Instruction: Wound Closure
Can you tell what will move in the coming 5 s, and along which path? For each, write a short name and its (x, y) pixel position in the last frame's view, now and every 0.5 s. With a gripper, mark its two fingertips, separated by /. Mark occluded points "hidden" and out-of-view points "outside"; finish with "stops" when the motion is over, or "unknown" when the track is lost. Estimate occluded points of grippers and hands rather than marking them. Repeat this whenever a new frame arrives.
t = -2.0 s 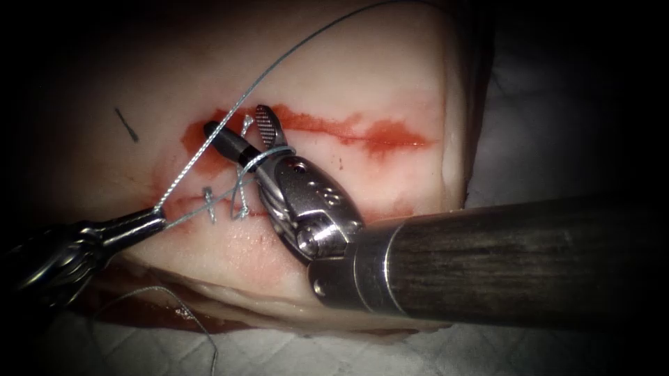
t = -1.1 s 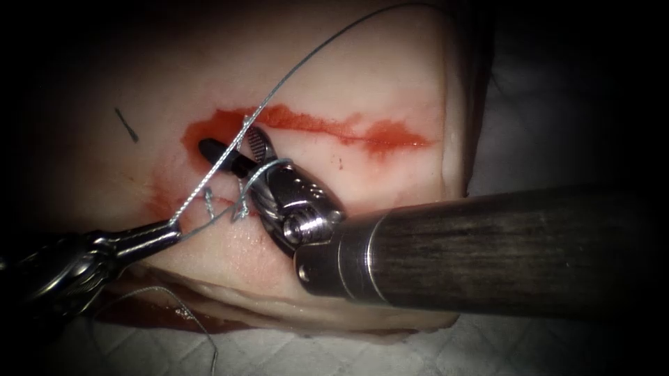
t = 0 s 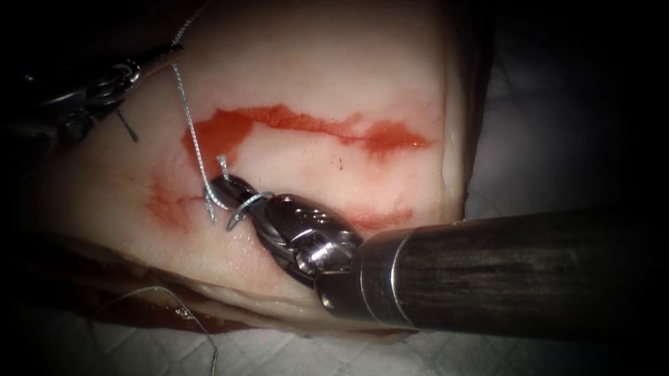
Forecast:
long blue suture thread: (197, 146) (237, 120) (252, 120) (256, 124) (259, 128) (258, 134) (250, 144) (246, 149) stops
short blue suture tail: (227, 179) (232, 185) (218, 207) (214, 230) (210, 253) (214, 265) (233, 263) (244, 262) stops
right gripper: (211, 182)/(217, 176) (224, 197)/(229, 191) (207, 212)/(212, 206) (201, 233)/(205, 227) (194, 255)/(199, 248) (201, 252)/(213, 240) (227, 215)/(260, 191) (242, 185)/(286, 152) (239, 174)/(279, 140) (225, 191)/(260, 159) (196, 192)/(231, 158)

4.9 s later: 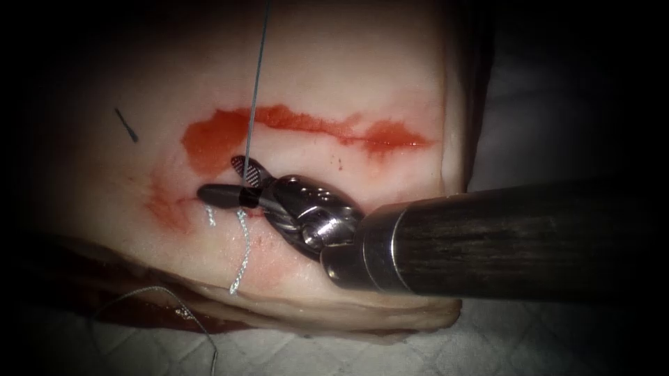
long blue suture thread: (249, 149) (249, 149) (249, 149) (248, 149) (248, 149) (241, 149) (227, 137) (200, 93) (148, 84) (132, 112) (127, 148)
right gripper: (199, 192)/(234, 158) (188, 191)/(220, 157) (179, 191)/(208, 157) (178, 194)/(207, 159) (177, 198)/(206, 161) (177, 185)/(194, 165) (185, 166)/(191, 158) (278, 150)/(302, 117) (339, 147)/(365, 109) (342, 148)/(370, 112) (335, 150)/(365, 115)

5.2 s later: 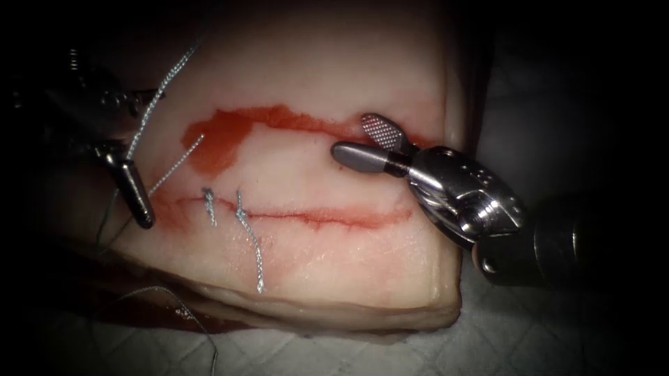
long blue suture thread: (125, 162) (242, 217) (358, 272) (452, 315) (456, 311) (459, 309) (460, 311) (460, 309) (459, 310) (467, 314) (474, 317)
short blue suture tail: (258, 260) (258, 260) (258, 260) (258, 260) (258, 260) (258, 260) (259, 261) (266, 247) (275, 186) (276, 208) (277, 230)
left gripper: (162, 93)/(148, 225) outside outside outside (291, 193)/(232, 282) (292, 229)/(231, 274) (285, 248)/(249, 269) (271, 242)/(263, 248) (281, 174)/(269, 186) (291, 177)/(257, 211) (301, 181)/(244, 236)
right gripper: (332, 150)/(363, 116) (325, 154)/(357, 121) (318, 158)/(352, 126) (313, 161)/(347, 129) (315, 160)/(349, 127) (313, 165)/(347, 133) (310, 170)/(345, 136) (307, 171)/(342, 138) (304, 175)/(339, 143) (303, 202)/(337, 167) (302, 228)/(334, 191)

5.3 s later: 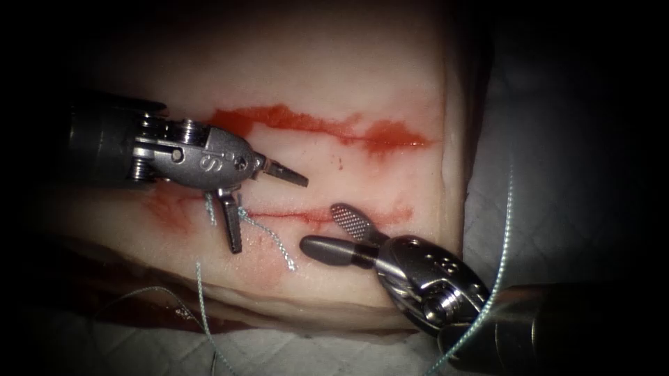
long blue suture thread: (479, 320) (465, 209) (470, 205) (469, 204) (468, 204) (455, 202) (438, 199) (405, 195) (379, 193) (358, 193) (332, 195)
short blue suture tail: (278, 243) (278, 243) (279, 244) (279, 247) (281, 246) (277, 228) (273, 205) (277, 191) (274, 181) (268, 179) (265, 181)
left gripper: (307, 183)/(236, 252) (309, 209)/(260, 252) (311, 217)/(264, 259) (306, 231)/(274, 258) (298, 247)/(282, 262) (293, 231)/(282, 242) (287, 205)/(281, 215) (292, 185)/(289, 194) (289, 173)/(287, 184) (284, 172)/(281, 183) (283, 174)/(280, 185)
right gripper: (301, 243)/(332, 206) (338, 235)/(368, 196) (338, 235)/(368, 196) (334, 237)/(365, 198) (333, 237)/(364, 198) (319, 240)/(351, 202) (303, 244)/(335, 206) (265, 239)/(298, 202) (241, 228)/(275, 192) (222, 217)/(258, 185) (199, 205)/(237, 179)

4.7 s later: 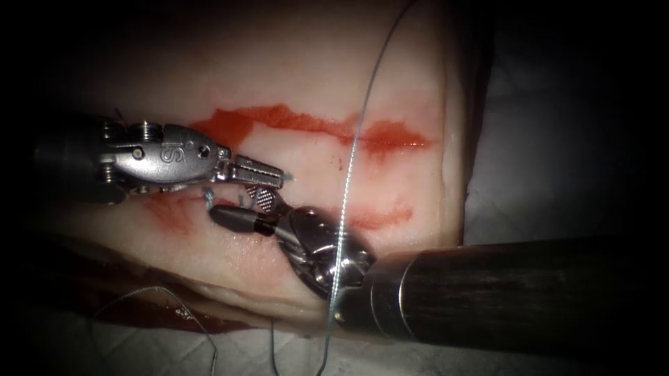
long blue suture thread: (347, 193) (322, 196) (315, 196) (315, 196) (316, 196) (315, 196) (344, 197) (407, 196) (430, 193) stops
short blue suture tail: (268, 181) (264, 182) (263, 182) (263, 183) (262, 185) (261, 177) (241, 150) (189, 108) (125, 96) (94, 119) (105, 144)
left gripper: (284, 174)/(281, 185) (282, 174)/(279, 185) (281, 175)/(278, 186) (280, 176)/(278, 187) (280, 177)/(278, 188) (280, 169)/(278, 180) (260, 141)/(259, 152) (208, 95)/(207, 105) (143, 85)/(141, 95) (109, 84)/(110, 123) (113, 66)/(119, 147)
right gripper: (210, 212)/(248, 183) (191, 201)/(229, 177) (184, 195)/(223, 173) (187, 192)/(216, 176) (197, 190)/(208, 182) (190, 189)/(209, 175) (209, 178)/(244, 151) (267, 147)/(300, 116) (288, 140)/(319, 108) stops

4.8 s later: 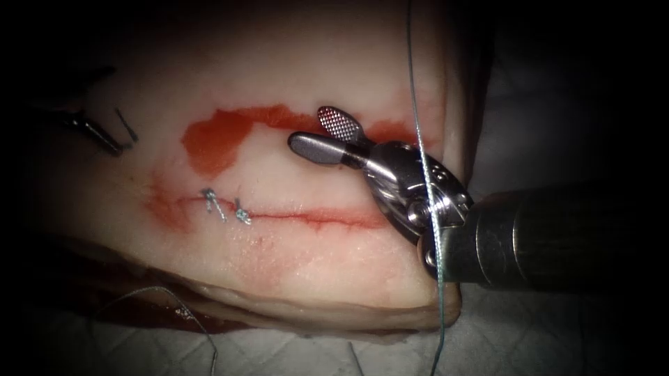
long blue suture thread: (431, 193) (432, 193) (433, 193) (447, 193) (437, 190) (439, 190) (436, 190) (435, 190) stops
short blue suture tail: (102, 144) (108, 145) (114, 145) hidden (118, 144) stops
left gripper: (113, 70)/(120, 151) (112, 61)/(116, 139) (111, 52)/(113, 127) (156, 93)/(150, 179) (185, 212)/(153, 298) (192, 325)/(164, 375) (174, 326)/(173, 371) (145, 327)/(153, 375) (106, 318)/(114, 349) (109, 314)/(112, 333) (124, 312)/(120, 321)
right gripper: (289, 139)/(319, 108) (289, 140)/(320, 109) (290, 142)/(322, 109) (307, 151)/(338, 117) (306, 166)/(339, 129) (306, 165)/(339, 129) (305, 166)/(338, 129) (304, 168)/(337, 131) (303, 170)/(335, 132) stops

